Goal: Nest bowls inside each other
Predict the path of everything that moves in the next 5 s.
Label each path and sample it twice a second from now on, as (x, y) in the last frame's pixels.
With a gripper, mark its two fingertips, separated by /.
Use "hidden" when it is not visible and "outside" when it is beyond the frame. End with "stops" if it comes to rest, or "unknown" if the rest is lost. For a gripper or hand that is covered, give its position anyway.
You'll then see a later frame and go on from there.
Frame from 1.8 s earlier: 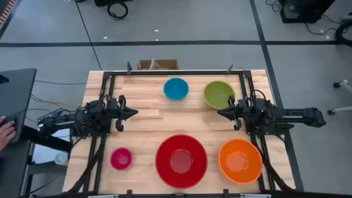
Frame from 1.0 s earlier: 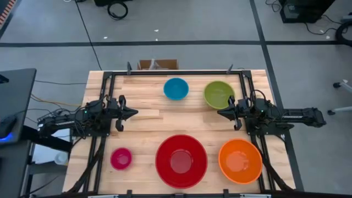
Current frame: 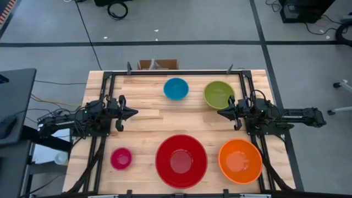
robot's left gripper: (138, 112)/(138, 113) (138, 112)/(138, 113) (138, 111)/(138, 111) (135, 99)/(135, 99) (137, 98)/(137, 99) (138, 91)/(139, 93) (142, 84)/(145, 85) (144, 88)/(147, 90) (145, 89)/(148, 90) (148, 88)/(150, 90) (151, 90)/(153, 92)
robot's right gripper: (217, 112)/(217, 111) (217, 112)/(217, 111) (217, 112)/(217, 111) (226, 86)/(226, 86) (225, 78)/(226, 77) (219, 73)/(219, 73) (220, 74)/(220, 74) (212, 84)/(216, 84) (217, 91)/(223, 91) (219, 90)/(225, 90) (225, 87)/(232, 86)

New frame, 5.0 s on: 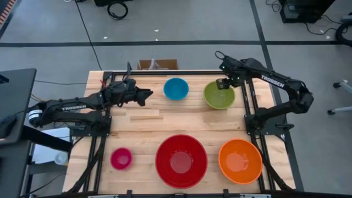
orange bowl: (240, 161) (240, 161) (240, 161) (240, 161) (240, 161) (240, 161) (240, 161) (235, 154) (221, 138) (208, 122) (194, 109)
robot's left gripper: (151, 90)/(153, 92) (151, 97)/(153, 100) (150, 98)/(153, 101) (151, 96)/(153, 99) (153, 103)/(154, 107) (156, 113)/(156, 118) (159, 120)/(160, 125) (161, 123)/(162, 128) (162, 121)/(163, 126) (167, 103)/(169, 109) (175, 97)/(179, 106)
robot's right gripper: (225, 87)/(232, 86) (231, 94)/(238, 92) (230, 97)/(237, 96) (230, 99)/(237, 98) (223, 119)/(229, 117) (233, 146)/(237, 141) (238, 143)/(240, 136) (240, 141)/(240, 140) (240, 129)/(240, 129) (229, 111)/(229, 111) (211, 101)/(212, 101)

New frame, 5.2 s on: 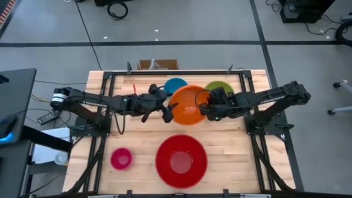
orange bowl: (189, 105) (188, 102) (187, 100) (186, 100) (186, 100) (185, 111) (181, 136) (180, 156) (186, 161) (184, 164) (181, 165)
robot's left gripper: (173, 94)/(178, 103) (172, 92)/(176, 97) (172, 91)/(174, 94) (171, 90)/(174, 94) (171, 90)/(174, 94) (163, 88)/(168, 96) (157, 94)/(161, 103) (156, 104)/(160, 113) (151, 115)/(153, 124) (149, 119)/(151, 129) (148, 121)/(150, 130)
robot's right gripper: (208, 98)/(208, 98) (205, 95)/(206, 95) (205, 94)/(206, 94) (205, 93)/(206, 93) (205, 94)/(205, 93) (205, 99)/(205, 98) (194, 124)/(194, 123) (192, 146)/(193, 146) (203, 153)/(203, 152) (200, 156)/(200, 156) (199, 154)/(199, 154)

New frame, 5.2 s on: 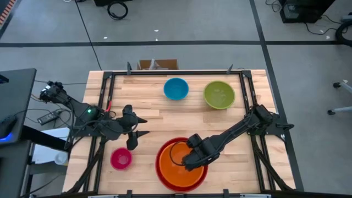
green bowl: (219, 95) (219, 95) (219, 95) (219, 95) (219, 95) (219, 95) (218, 96) (216, 97) (213, 98) (209, 99) (201, 113)
robot's left gripper: (148, 122)/(149, 131) (147, 123)/(149, 132) (148, 117)/(150, 126) (148, 108)/(153, 115) (148, 103)/(154, 108) (149, 94)/(155, 100) (147, 86)/(153, 91) (147, 85)/(153, 91) (147, 85)/(153, 90) (148, 87)/(154, 91) (152, 93)/(157, 97)
robot's right gripper: (198, 154)/(199, 153) (194, 154)/(199, 151) (201, 129)/(206, 125) (203, 101)/(207, 98) (217, 83)/(222, 80) (224, 88)/(228, 85) (223, 91)/(226, 90) (221, 89)/(226, 87) (219, 92)/(223, 90) (219, 92)/(219, 92) (213, 105)/(213, 105)

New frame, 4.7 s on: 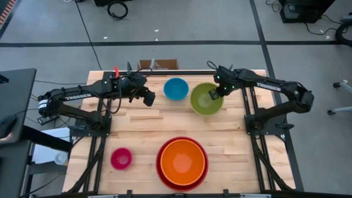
green bowl: (207, 99) (197, 122) (192, 139) (186, 156) (183, 166) (185, 163) (184, 160) (183, 165) (183, 168) stops
robot's left gripper: (149, 89)/(155, 93) (155, 98)/(160, 102) (161, 105)/(165, 111) (160, 112)/(164, 118) (159, 113)/(164, 119) (160, 114)/(165, 120) (158, 115)/(163, 120) (157, 113)/(162, 119) (156, 116)/(161, 122) (140, 132)/(145, 137) (136, 124)/(141, 130)
robot's right gripper: (217, 94)/(218, 94) (206, 114)/(206, 114) (194, 134)/(194, 134) (186, 147)/(186, 146) (190, 152)/(191, 151) (189, 149)/(191, 146) (185, 135)/(189, 130) (188, 143)/(191, 138) (186, 136)/(189, 131) (173, 118)/(176, 113) (184, 93)/(189, 93)

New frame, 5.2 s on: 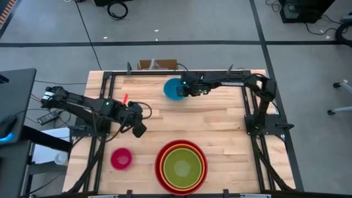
blue bowl: (176, 89) (177, 90) (176, 98) (177, 118) (182, 152) (184, 166) (184, 163) (183, 164) stops
robot's left gripper: (137, 120)/(142, 126) (137, 116)/(143, 122) (137, 115)/(143, 122) (139, 116)/(145, 121) (143, 126)/(149, 131) (146, 125)/(151, 129) (141, 127)/(145, 132) (136, 128)/(141, 133) (132, 132)/(136, 138) (116, 144)/(118, 151) (117, 147)/(119, 151)
robot's right gripper: (184, 94)/(189, 94) (184, 96)/(188, 96) (187, 93)/(187, 93) (183, 112)/(183, 111) (185, 142)/(186, 142) (185, 153)/(185, 151) (182, 151)/(184, 145) (185, 147)/(186, 141) (184, 144)/(185, 138) (183, 136)/(185, 129) (184, 136)/(186, 129)

